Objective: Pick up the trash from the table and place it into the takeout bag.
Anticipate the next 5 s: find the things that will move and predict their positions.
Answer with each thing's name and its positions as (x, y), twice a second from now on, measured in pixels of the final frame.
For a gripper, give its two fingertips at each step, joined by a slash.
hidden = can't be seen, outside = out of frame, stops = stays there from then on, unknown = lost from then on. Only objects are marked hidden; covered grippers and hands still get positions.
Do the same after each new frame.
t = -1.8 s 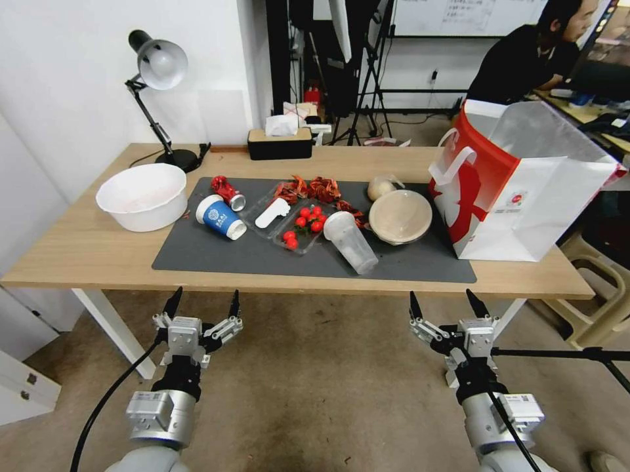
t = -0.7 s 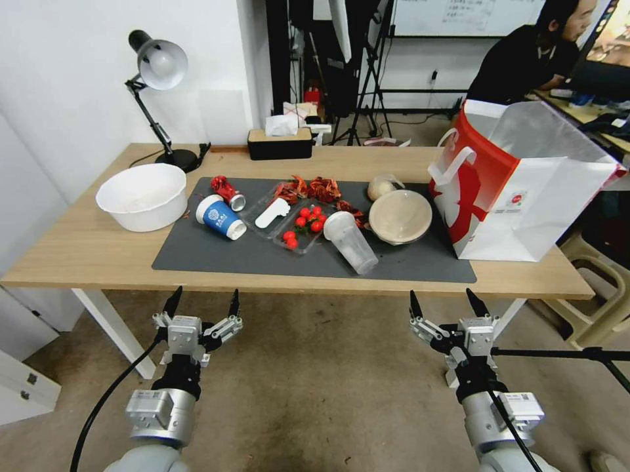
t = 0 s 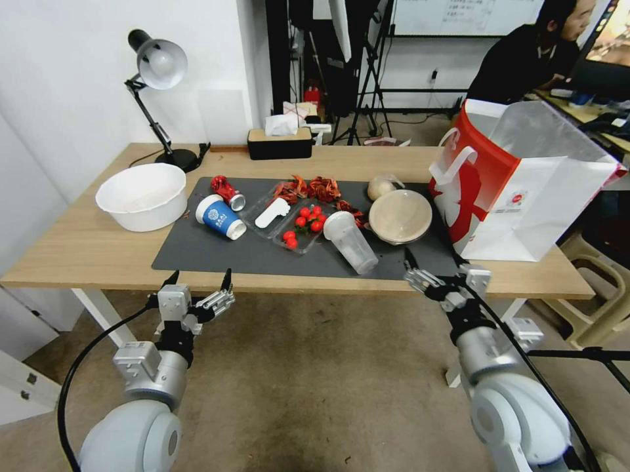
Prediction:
clear plastic cup with lid: (350, 242) (350, 242) (350, 242) (350, 243) (366, 225) (402, 181) (439, 137) (506, 101) (574, 88) hidden hidden
robot's right gripper: (455, 251)/(408, 247) (398, 241)/(360, 241) (377, 247)/(341, 246) (369, 250)/(348, 249) (364, 255)/(356, 254) (360, 251)/(356, 251) (369, 220)/(365, 219) (521, 99)/(517, 98) (567, 123)/(563, 121) (573, 128)/(547, 113) (535, 114)/(491, 101)

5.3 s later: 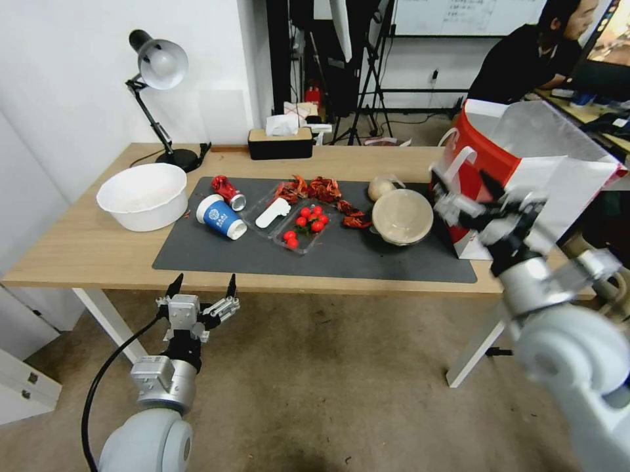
beige bowl: (403, 216) (403, 216) (403, 216) (403, 216) (403, 216) (403, 216) (403, 214) (403, 214) (419, 188) (472, 104) (556, 83)
robot's right gripper: (481, 173)/(433, 173) (458, 248)/(408, 250) (452, 275)/(403, 276) (449, 286)/(401, 286) (452, 263)/(417, 249) (425, 250)/(401, 231) (415, 244)/(402, 234) (408, 243)/(407, 242) (412, 241)/(411, 241) (425, 215)/(424, 215) (542, 130)/(541, 130)

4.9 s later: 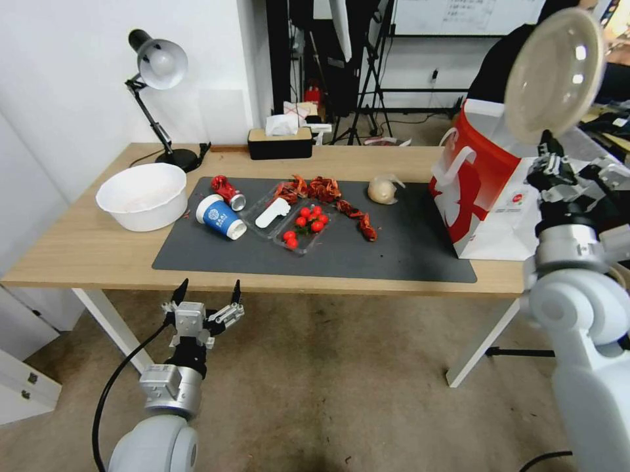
beige bowl: (554, 77) (561, 96) hidden hidden hidden hidden hidden hidden hidden hidden hidden
robot's right gripper: (503, 132)/(503, 132) (560, 143)/(553, 138) (556, 122)/(535, 102) (463, 199)/(418, 200) (456, 288)/(407, 286) (462, 298)/(414, 295) (462, 296)/(414, 293) (451, 286)/(408, 278) (437, 250)/(400, 238) (417, 207)/(383, 194) (405, 193)/(372, 181)

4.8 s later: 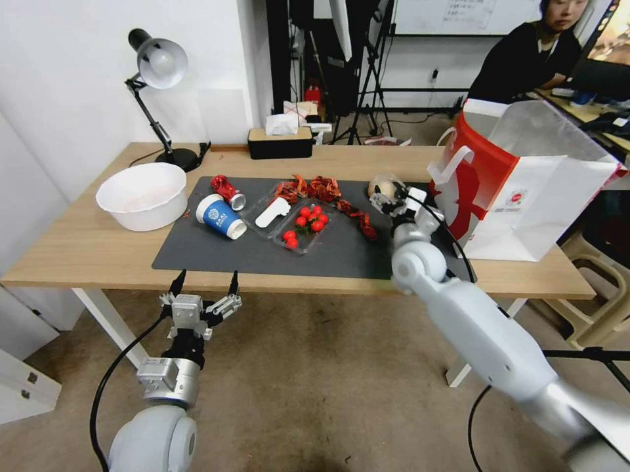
plastic-wrapped bun: (383, 190) (383, 190) (383, 190) (385, 190) (383, 184) (373, 171) (364, 151) (437, 112) (511, 81) hidden hidden
robot's right gripper: (410, 197)/(378, 184) (400, 196)/(367, 185) (400, 195)/(368, 186) (398, 195)/(371, 188) (390, 192)/(380, 189) (385, 189)/(382, 188) (360, 158)/(358, 158) (425, 95)/(422, 94) (521, 95)/(517, 94) (541, 111)/(518, 102) (557, 115)/(511, 97)

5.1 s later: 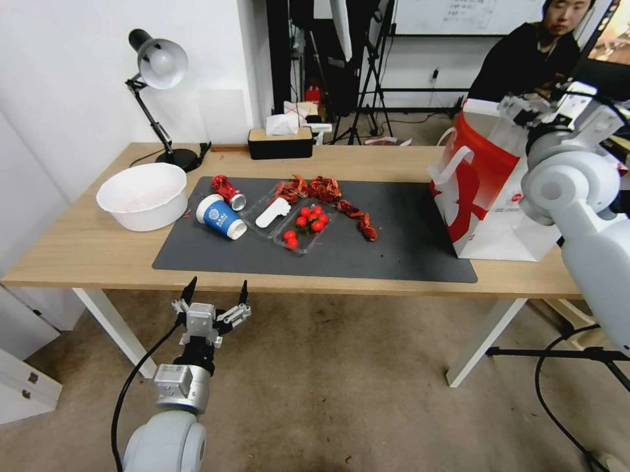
blue paper cup with white lid: (220, 217) (220, 217) (220, 217) (220, 217) (220, 217) (220, 217) (220, 217) (220, 217) (218, 216) (215, 214) (230, 193)
robot's left gripper: (198, 278)/(246, 281) (198, 278)/(246, 282) (200, 279)/(248, 283) (198, 279)/(246, 283) (196, 283)/(243, 288) (202, 276)/(248, 280) (206, 248)/(248, 243) (215, 233)/(249, 219) (210, 224)/(243, 210) (209, 222)/(229, 214) (217, 218)/(218, 218)
robot's right gripper: (559, 115)/(511, 96) (539, 64)/(498, 44) (458, 180)/(412, 185) (463, 265)/(413, 267) (471, 295)/(423, 291) (469, 295)/(421, 292) (466, 291)/(418, 288) (464, 287)/(416, 284) stops

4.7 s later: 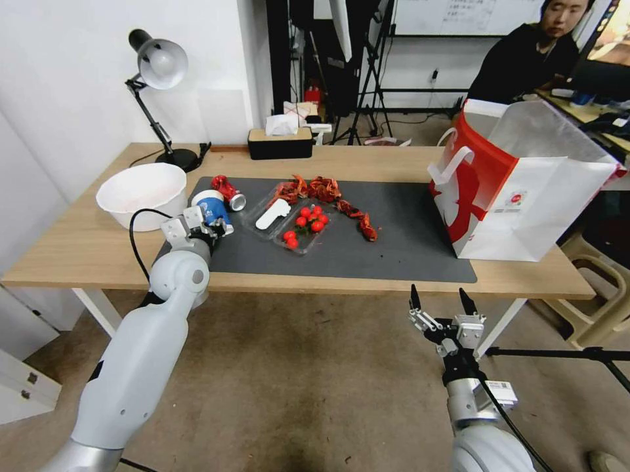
blue paper cup with white lid: (214, 213) (242, 180) (286, 146) (389, 119) (488, 93) (525, 85) (536, 100) (537, 107) hidden hidden hidden
robot's left gripper: (210, 222)/(222, 217) (220, 210)/(221, 210) (257, 168)/(257, 168) (363, 135)/(363, 135) (470, 108)/(471, 108) (517, 97)/(518, 97) (528, 111)/(528, 111) (520, 116)/(530, 119) (504, 112)/(542, 124) (446, 98)/(493, 107) (334, 128)/(370, 135)

